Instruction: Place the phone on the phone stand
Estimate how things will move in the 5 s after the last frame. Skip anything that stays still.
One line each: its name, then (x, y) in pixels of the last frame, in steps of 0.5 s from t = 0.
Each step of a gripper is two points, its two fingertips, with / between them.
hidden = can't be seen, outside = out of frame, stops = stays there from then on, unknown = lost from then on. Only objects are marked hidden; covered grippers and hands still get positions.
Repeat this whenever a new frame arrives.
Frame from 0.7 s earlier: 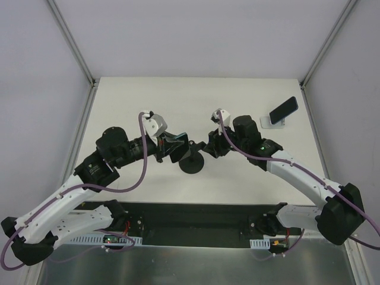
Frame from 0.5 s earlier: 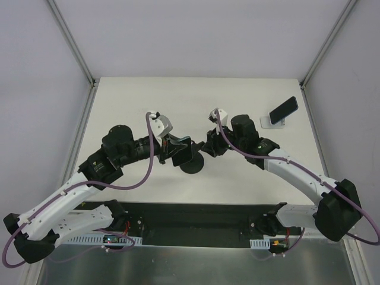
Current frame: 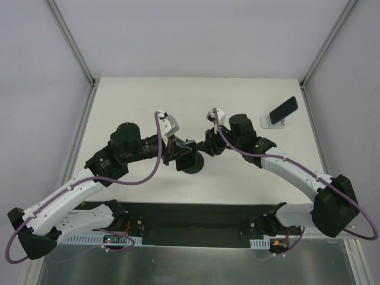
black phone with blue edge: (186, 156) (195, 154) (204, 156) (210, 157) (209, 157) (207, 157) (204, 154) hidden hidden (198, 135) (194, 146)
black round-base phone stand: (192, 160) (190, 160) (191, 162) (192, 164) (193, 165) (192, 166) (192, 165) (198, 161) (198, 153) (194, 147) (195, 153)
robot's left gripper: (192, 146)/(192, 147) (196, 145)/(196, 146) (214, 147)/(214, 147) (217, 151)/(217, 152) (217, 150)/(216, 151) (212, 151)/(212, 151) (206, 144)/(207, 145) (201, 139)/(202, 139) (210, 136)/(211, 136) (201, 127)/(202, 127) (198, 133)/(204, 147)
robot's right gripper: (199, 148)/(203, 144) (200, 146)/(201, 146) (201, 147)/(202, 147) (204, 149)/(204, 149) (204, 148)/(204, 148) (201, 150)/(202, 150) (203, 147)/(203, 147) (209, 146)/(210, 145) (212, 151)/(217, 150) (214, 156)/(230, 146) (208, 156)/(220, 144)

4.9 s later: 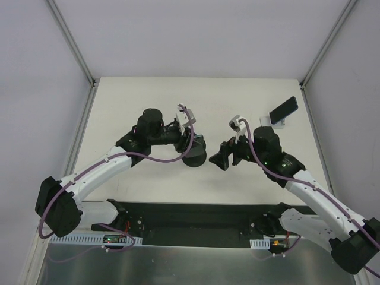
black phone with blue edge: (194, 146) (195, 143) (195, 141) hidden hidden hidden hidden hidden hidden (286, 126) (286, 124)
black round-base phone stand: (195, 153) (195, 154) (195, 154) (195, 154) (239, 151) (282, 148) stops
robot's left gripper: (199, 137)/(201, 142) (163, 107)/(181, 124) (147, 111)/(170, 122) (143, 112)/(166, 122) (144, 112)/(167, 122) (145, 113)/(167, 123) (145, 113)/(168, 123) (146, 113)/(168, 123) (147, 114)/(168, 124) stops
robot's right gripper: (210, 158)/(222, 147) (192, 151)/(210, 141) (183, 134)/(205, 131) (186, 135)/(204, 134) (223, 119)/(240, 122) (288, 115)/(304, 126) (295, 114)/(308, 126) (292, 112)/(304, 126) (280, 111)/(304, 118) (283, 116)/(300, 118) (286, 126)/(290, 126)

